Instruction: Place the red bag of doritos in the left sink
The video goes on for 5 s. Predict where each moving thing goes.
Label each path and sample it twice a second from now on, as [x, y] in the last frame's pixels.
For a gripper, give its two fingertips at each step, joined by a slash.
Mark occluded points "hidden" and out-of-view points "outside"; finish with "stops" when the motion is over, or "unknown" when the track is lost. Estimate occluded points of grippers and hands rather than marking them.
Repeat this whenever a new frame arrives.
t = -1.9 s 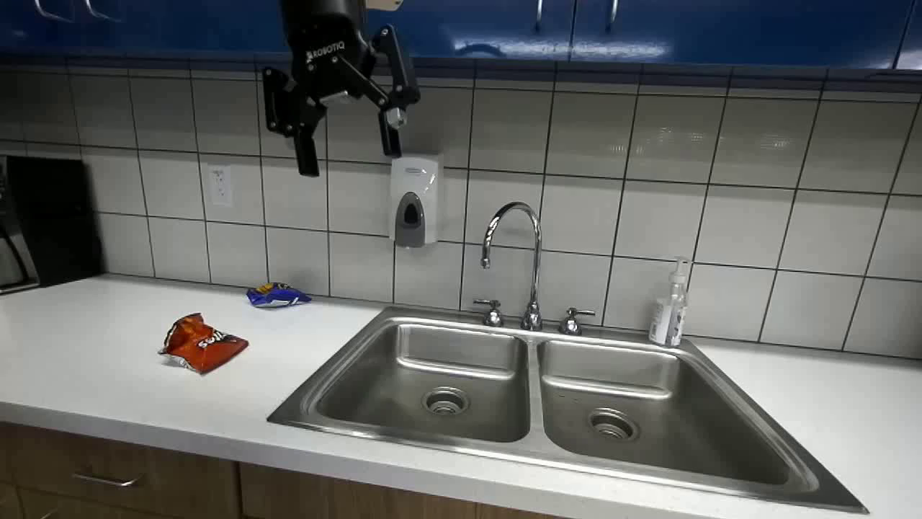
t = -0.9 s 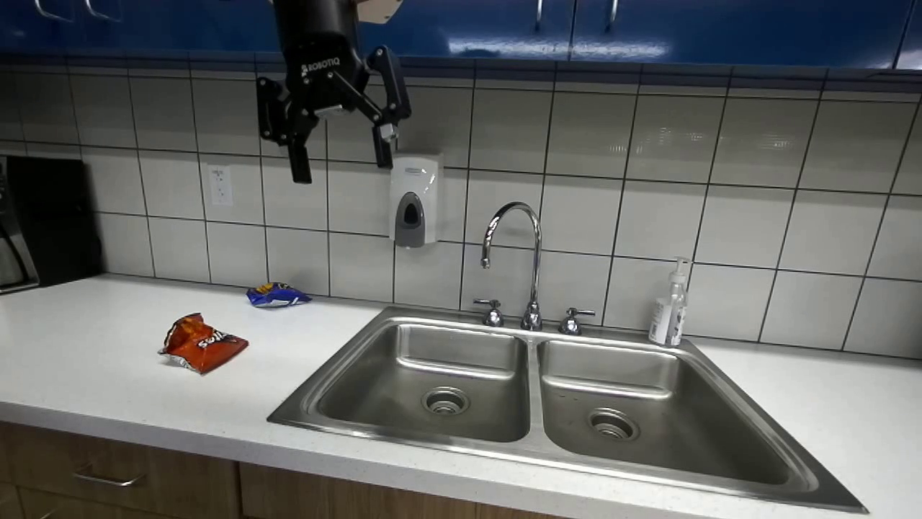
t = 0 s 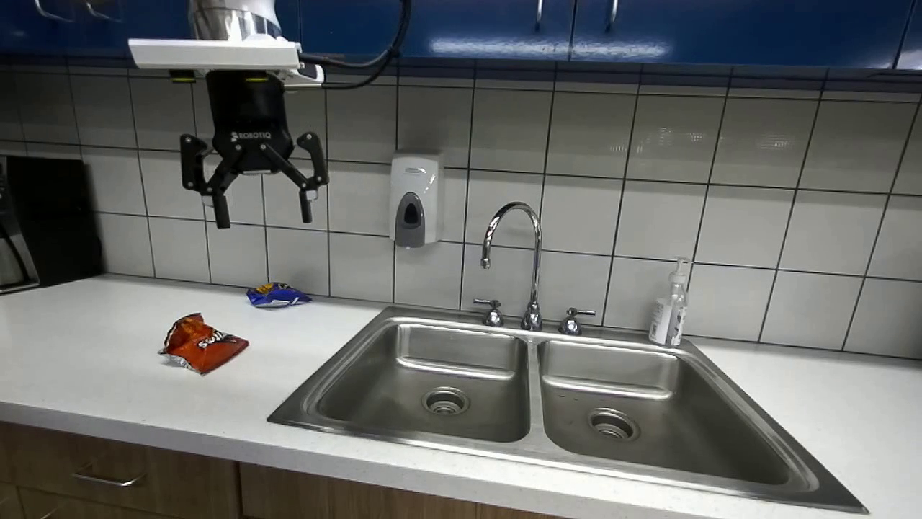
gripper: [308, 222]/[231, 228] [266, 247]/[189, 253] [244, 261]/[172, 271] [242, 285]/[177, 297] [234, 303]/[174, 316] [231, 309]/[176, 321] [230, 327]/[179, 338] [233, 325]/[185, 337] [228, 331]/[188, 340] [217, 336]/[205, 339] [213, 334]/[212, 335]

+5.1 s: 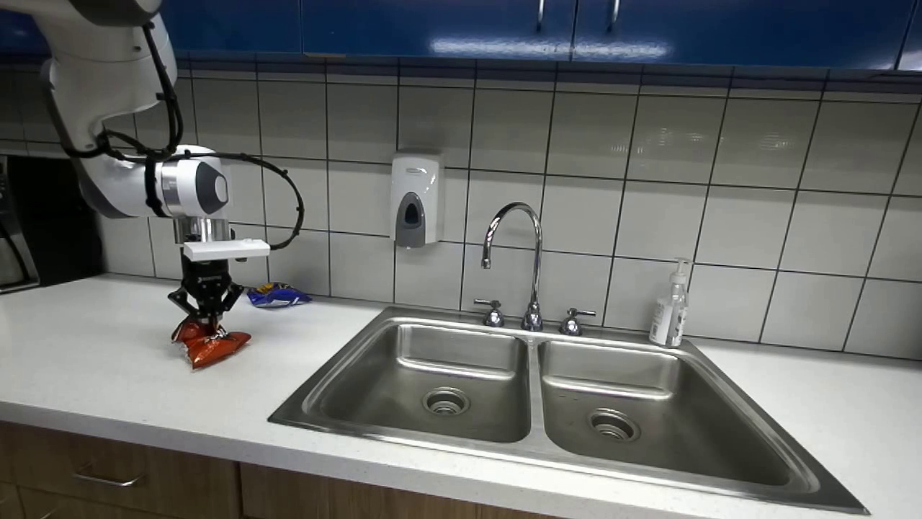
red Doritos bag: [209, 343] [216, 334] [230, 313] [250, 303] [287, 303] [331, 310] [375, 319] [398, 333] [405, 359] [412, 387] [412, 400]
gripper: [213, 334]/[212, 335] [219, 327]/[218, 327] [233, 306]/[233, 306] [250, 292]/[249, 293] [289, 294]/[288, 294] [336, 300]/[336, 300] [377, 312]/[377, 312] [400, 326]/[400, 326] [408, 351]/[407, 351] [414, 379]/[413, 379] [416, 399]/[415, 399]

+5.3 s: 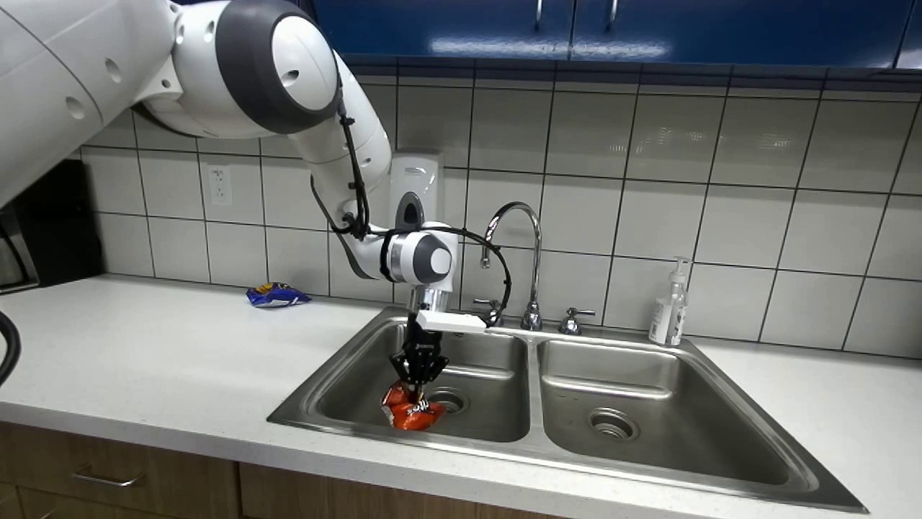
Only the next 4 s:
gripper: [414, 405]/[414, 405] [419, 404]/[409, 405] [435, 394]/[403, 396] [444, 371]/[409, 373] [446, 348]/[410, 350] [436, 339]/[396, 339] [407, 325]/[362, 324] [358, 319]/[306, 317] [309, 309]/[248, 306]

